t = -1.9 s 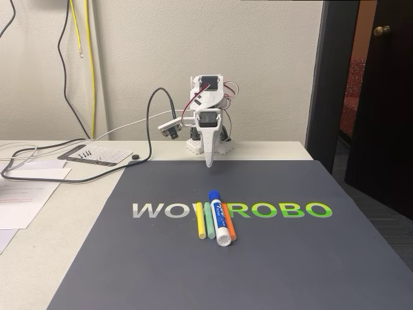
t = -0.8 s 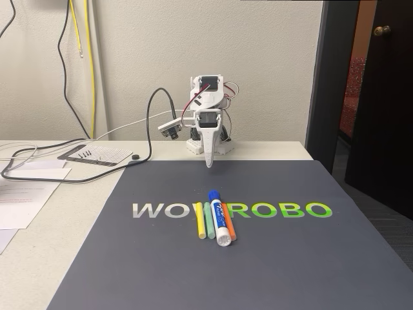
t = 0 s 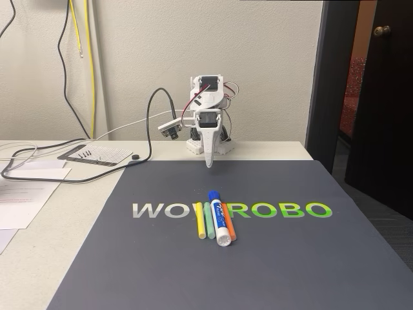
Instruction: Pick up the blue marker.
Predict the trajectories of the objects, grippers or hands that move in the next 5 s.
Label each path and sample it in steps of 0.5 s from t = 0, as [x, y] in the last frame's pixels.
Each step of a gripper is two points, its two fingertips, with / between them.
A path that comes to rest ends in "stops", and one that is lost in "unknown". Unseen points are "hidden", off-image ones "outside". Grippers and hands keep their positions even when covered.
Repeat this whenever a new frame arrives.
gripper: [209, 166]/[209, 166] [209, 166]/[209, 166] [209, 158]/[209, 158] [214, 120]/[214, 120] [214, 129]/[214, 129] [224, 149]/[224, 149] [225, 164]/[225, 164] [225, 181]/[227, 181] [214, 198]/[232, 198] [210, 213]/[238, 213] [212, 220]/[240, 220]

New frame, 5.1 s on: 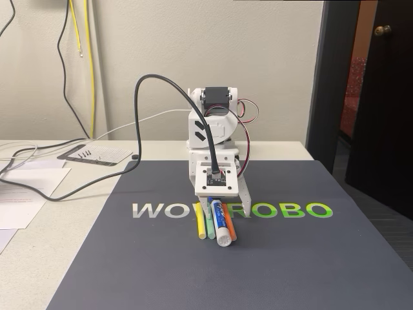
blue marker: [219, 217] [224, 217] [227, 217] [225, 217] [224, 218] [222, 217] [221, 214] [220, 216] stops
orange chalk: [228, 221] [234, 221] [237, 221] [237, 221] [237, 221] [234, 221] [227, 220] [238, 221] [254, 221] [261, 221] [261, 221]
gripper: [212, 220]/[240, 220] [214, 222]/[242, 222] [217, 224]/[223, 224] [217, 224]/[222, 224] [217, 225]/[230, 225] [217, 226]/[237, 226] [216, 226]/[225, 226] [217, 219]/[226, 219] [217, 219]/[224, 219] [217, 225]/[231, 225] [216, 228]/[223, 228]

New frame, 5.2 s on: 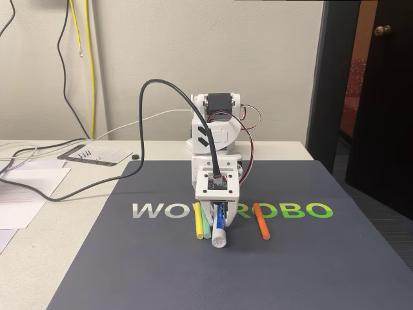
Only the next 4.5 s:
blue marker: [219, 219] [228, 190] [250, 117] [251, 61] [248, 39] [236, 63] [224, 87] [212, 111] [213, 114] [214, 117]
gripper: [215, 227]/[222, 227] [225, 195]/[232, 195] [242, 125]/[248, 122] [240, 70]/[243, 65] [236, 51]/[237, 46] [229, 56]/[228, 52] [219, 101]/[218, 98] [202, 120]/[200, 117] [203, 120]/[202, 116] [205, 126]/[204, 122]

